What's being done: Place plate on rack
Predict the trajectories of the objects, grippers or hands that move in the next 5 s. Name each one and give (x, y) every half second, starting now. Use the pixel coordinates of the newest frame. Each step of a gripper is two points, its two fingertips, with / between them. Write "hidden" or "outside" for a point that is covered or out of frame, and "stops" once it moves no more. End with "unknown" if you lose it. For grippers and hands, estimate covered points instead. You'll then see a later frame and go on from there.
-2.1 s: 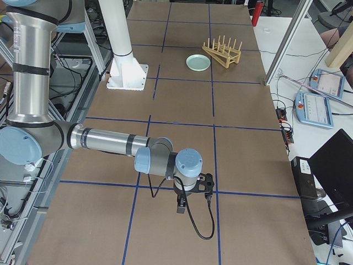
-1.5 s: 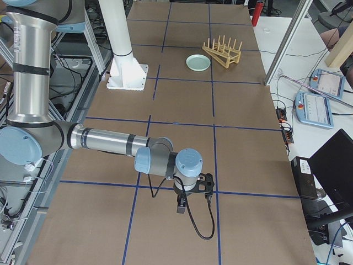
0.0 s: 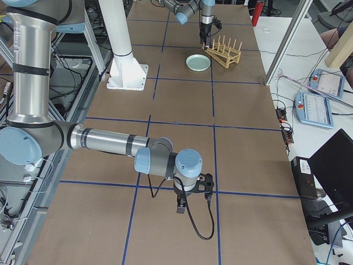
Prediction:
pale green plate: (198, 62) (198, 62) (198, 62) (198, 62) (198, 63) (199, 63) (203, 59) (211, 53) (219, 45) (228, 38) (236, 30)
right gripper: (206, 47)/(202, 45) (204, 64)/(202, 60) (202, 71)/(202, 67) (200, 73)/(200, 69) (201, 72)/(201, 68) (201, 70)/(202, 68) (207, 63)/(207, 61) (216, 51)/(215, 49) (224, 41)/(223, 39) (231, 31)/(230, 29) (239, 21)/(237, 20)

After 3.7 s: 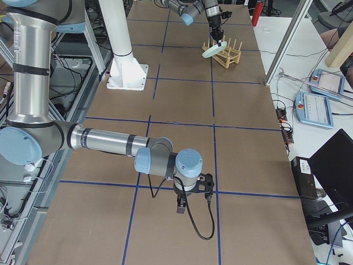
pale green plate: (215, 50) (223, 42) (231, 35) (239, 27) (237, 31) (235, 34) (234, 37) (233, 40) (232, 43) stops
right gripper: (220, 46)/(219, 44) (227, 37)/(226, 35) (234, 27)/(233, 26) (241, 17)/(240, 16) (240, 21)/(238, 20) (238, 25)/(236, 24) (237, 29)/(235, 27) (236, 31)/(234, 30) (235, 34)/(233, 33) (233, 32)/(230, 32) (231, 30)/(227, 32)

